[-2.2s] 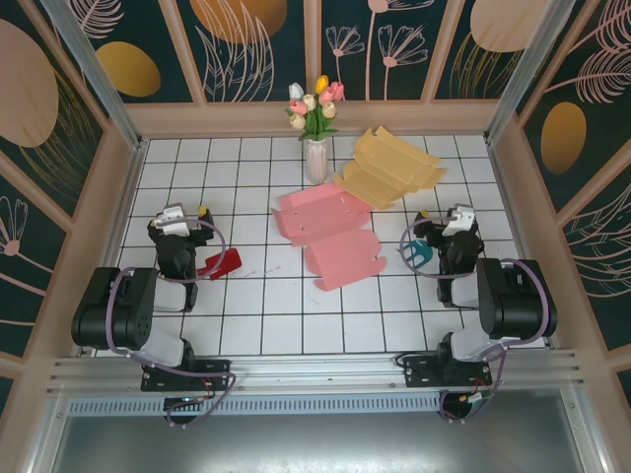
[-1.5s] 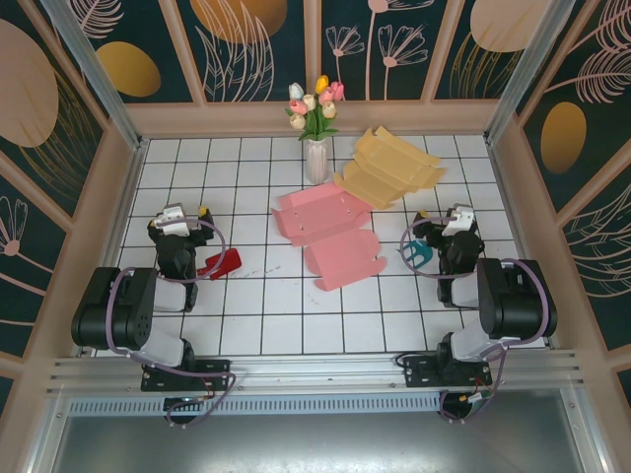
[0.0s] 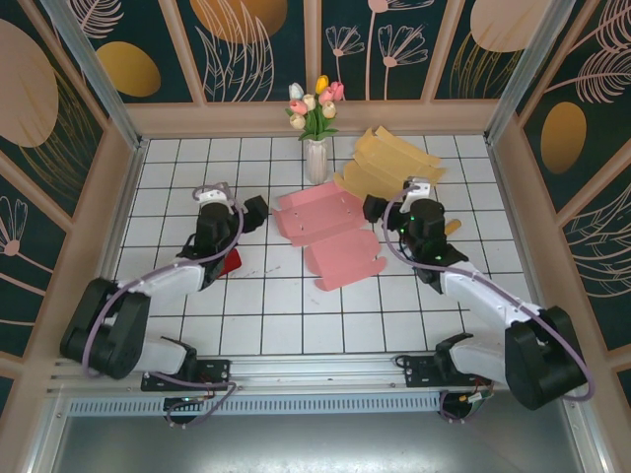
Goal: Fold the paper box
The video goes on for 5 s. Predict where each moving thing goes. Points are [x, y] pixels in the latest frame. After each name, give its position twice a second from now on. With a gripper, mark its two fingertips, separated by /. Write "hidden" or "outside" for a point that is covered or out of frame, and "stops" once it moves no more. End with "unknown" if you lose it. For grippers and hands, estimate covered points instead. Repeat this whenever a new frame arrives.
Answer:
pink paper box: [330, 235] [330, 235] [328, 235] [322, 244] [312, 242] [311, 247] [311, 252] [312, 254] [314, 257] [314, 259] [314, 253]
robot's left gripper: [235, 208]/[259, 199] [262, 224]/[280, 218] [275, 220]/[276, 220] [268, 227]/[268, 227] [258, 233]/[259, 233] [258, 242]/[259, 243] stops
robot's right gripper: [372, 195]/[404, 197] [356, 212]/[388, 213] [349, 214]/[381, 212] [323, 164]/[351, 146] [329, 197]/[331, 179] [324, 196]/[324, 183] [326, 202]/[325, 188] [332, 206]/[332, 190] [329, 207]/[329, 192] [326, 212]/[325, 201] [330, 212]/[330, 212]

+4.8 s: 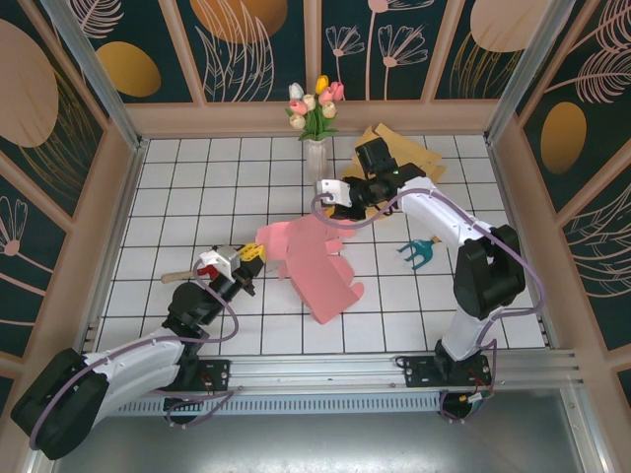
pink paper box: [314, 260] [313, 243] [330, 248] [339, 263] [341, 267] [343, 266] [343, 257] [343, 251] [342, 245] stops
robot's left gripper: [262, 246]/[263, 246] [245, 230]/[255, 233] [265, 229]/[269, 231] [296, 232]/[297, 232] [303, 225]/[304, 225] [295, 221]/[296, 221] [319, 216]/[319, 216] [296, 228]/[296, 228] [294, 235]/[295, 235] [295, 232]/[296, 232] [299, 230]/[300, 230]
robot's right gripper: [328, 213]/[327, 206] [342, 206]/[342, 206] [360, 212]/[360, 212] [364, 226]/[364, 225] [364, 223]/[364, 223] [368, 223]/[368, 223] [366, 216]/[366, 216] [370, 210]/[370, 210] [369, 206]/[369, 206] stops

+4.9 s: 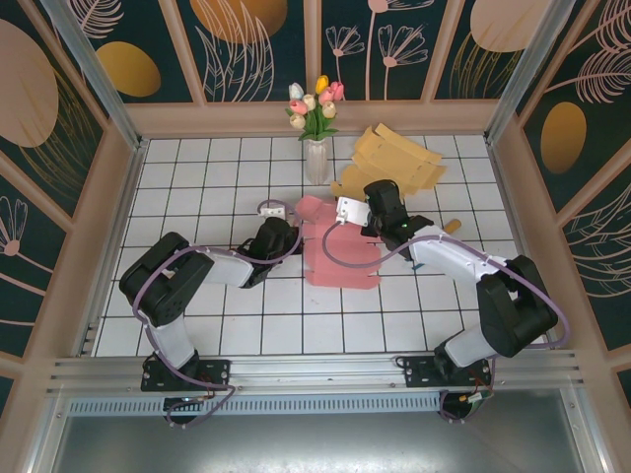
pink paper box: [341, 241] [341, 244] [349, 255] stops
robot's left gripper: [295, 230]/[296, 230] [309, 226]/[309, 226] [284, 239]/[285, 239] [276, 242]/[277, 242] [285, 246]/[292, 248] [287, 248]/[295, 251] [298, 251]/[304, 255] [306, 253]/[308, 255] [315, 254]/[316, 255] [304, 249]/[307, 250] [285, 245]/[289, 247]
robot's right gripper: [367, 206]/[367, 206] [366, 210]/[366, 210] [365, 216]/[365, 216] [358, 219]/[358, 219] stops

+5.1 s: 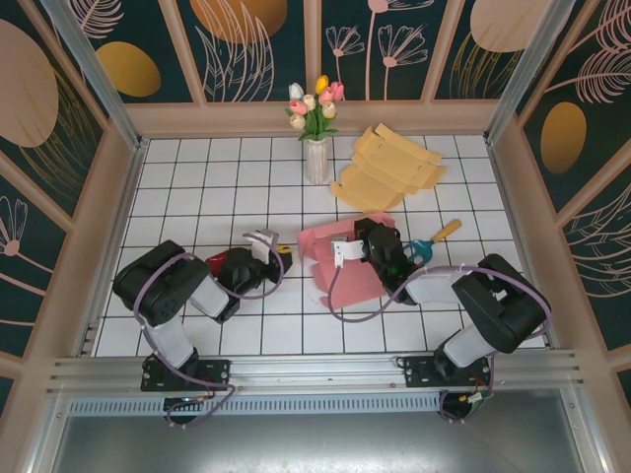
pink paper box: [350, 258] [350, 258] [352, 258] [354, 258] [354, 257] [354, 256] [354, 255] [354, 254] [352, 253] [336, 255] [329, 258]
robot's left gripper: [288, 249]/[293, 251] [293, 245]/[299, 250] [306, 245]/[311, 251] [318, 247]/[323, 252] [315, 239]/[324, 245] [315, 236]/[325, 241] [317, 232]/[327, 236] [319, 229]/[329, 232] [317, 226]/[320, 227] [308, 225]/[310, 225] [299, 230]/[301, 231]
robot's right gripper: [358, 221]/[358, 221] [359, 222]/[359, 221] [359, 222]/[359, 221] [359, 221]/[359, 221] [360, 221]/[360, 221] [361, 221]/[361, 221] [363, 220]/[363, 220] [365, 219]/[365, 219] [364, 220]/[364, 219] [352, 226]/[352, 222] [336, 223]/[340, 210]

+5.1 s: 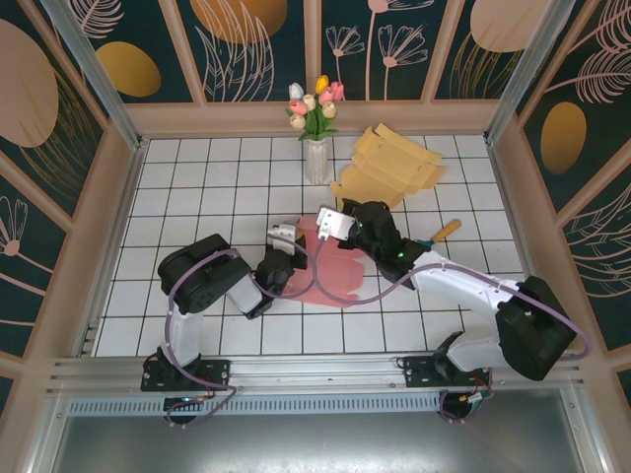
robot's right gripper: [335, 218]/[340, 205] [341, 210]/[355, 204] [340, 224]/[356, 225] [344, 235]/[359, 239] [332, 229]/[345, 232] [336, 231]/[350, 234] [350, 245]/[364, 246] [351, 245]/[365, 247] [338, 244]/[351, 245] [335, 249]/[347, 249] [355, 241]/[370, 241]

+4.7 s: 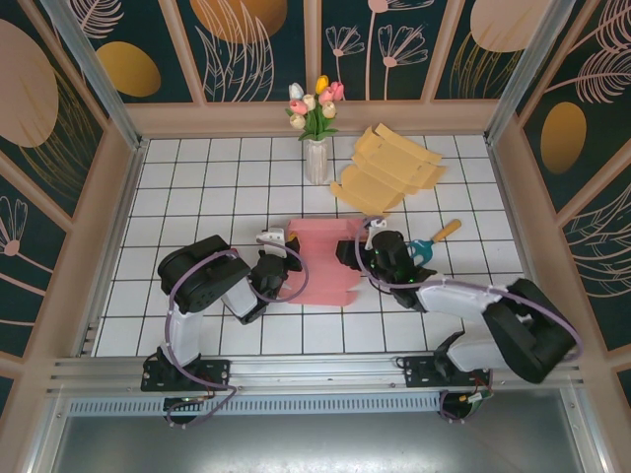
pink paper box: [323, 260] [319, 265] [316, 271] [312, 276] [310, 276] [308, 275] [309, 270] [312, 263] [321, 258] stops
robot's left gripper: [292, 234]/[293, 234] [291, 236]/[293, 236] [284, 244]/[285, 244] [283, 244]/[285, 244] [284, 243]/[286, 243] [284, 242]/[286, 243] [280, 238]/[282, 239] [281, 240]/[282, 240] [288, 233]/[289, 233] stops
robot's right gripper: [339, 243]/[353, 243] [366, 241]/[383, 240] [371, 247]/[388, 238] [362, 259]/[376, 247] [351, 262]/[364, 249] [342, 267]/[351, 255] [330, 254]/[340, 245] [335, 233]/[343, 230] [349, 222]/[353, 222] [350, 224]/[361, 224] [349, 233]/[362, 232]

